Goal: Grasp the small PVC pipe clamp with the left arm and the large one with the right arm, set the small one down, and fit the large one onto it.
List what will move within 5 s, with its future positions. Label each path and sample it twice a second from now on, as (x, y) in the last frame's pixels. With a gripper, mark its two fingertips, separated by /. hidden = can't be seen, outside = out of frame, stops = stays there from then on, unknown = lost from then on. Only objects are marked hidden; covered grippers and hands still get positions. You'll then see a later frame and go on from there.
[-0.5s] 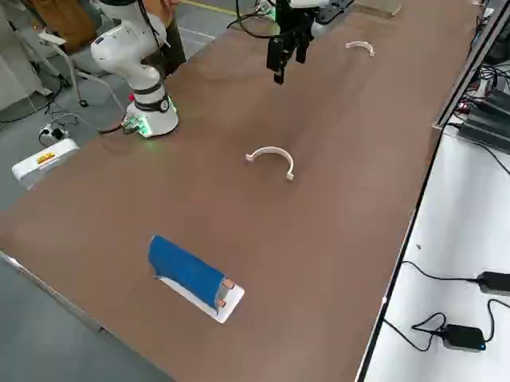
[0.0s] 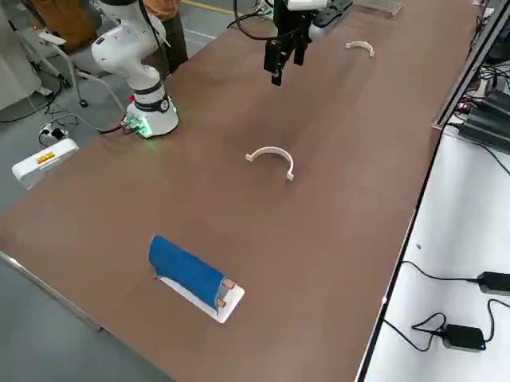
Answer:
large white pipe clamp: (270, 162) (270, 162) (270, 162) (270, 162) (270, 163) (269, 163) (269, 164) (282, 142) (299, 115) (314, 95) (328, 81)
small white pipe clamp: (360, 49) (360, 49) (360, 49) (360, 49) (360, 49) (360, 49) (361, 48) (349, 57) (333, 69) (324, 81) (320, 95)
left gripper: (277, 85)/(299, 64) (276, 107)/(292, 91) (275, 128)/(286, 117) (275, 146)/(280, 139) (276, 151)/(280, 145) (277, 155)/(279, 151) (277, 156)/(279, 152) (290, 134)/(293, 129) (307, 106)/(310, 101) (322, 86)/(325, 81) (337, 71)/(340, 67)
right gripper: outside outside outside (373, 25)/(376, 21) (367, 36)/(370, 32) (362, 48)/(363, 44) (364, 46)/(365, 43) (351, 55)/(353, 52) (335, 66)/(337, 63) (326, 79)/(329, 76) (323, 93)/(325, 90)

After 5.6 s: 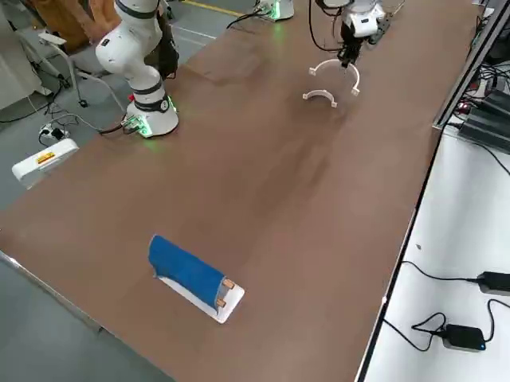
large white pipe clamp: (335, 76) (333, 78) (328, 85) (324, 90) (322, 91) stops
left gripper: (343, 68)/(346, 64) (341, 70)/(343, 66) (335, 78)/(336, 75) (330, 84)/(332, 81) (329, 85)/(331, 82) (328, 86)/(330, 83) (328, 86)/(332, 81) (330, 83)/(340, 73) (317, 84)/(331, 70) (300, 84)/(318, 68) (287, 85)/(308, 66)
right gripper: (343, 70)/(350, 63) (391, 22)/(395, 16) outside outside outside outside outside outside outside outside outside

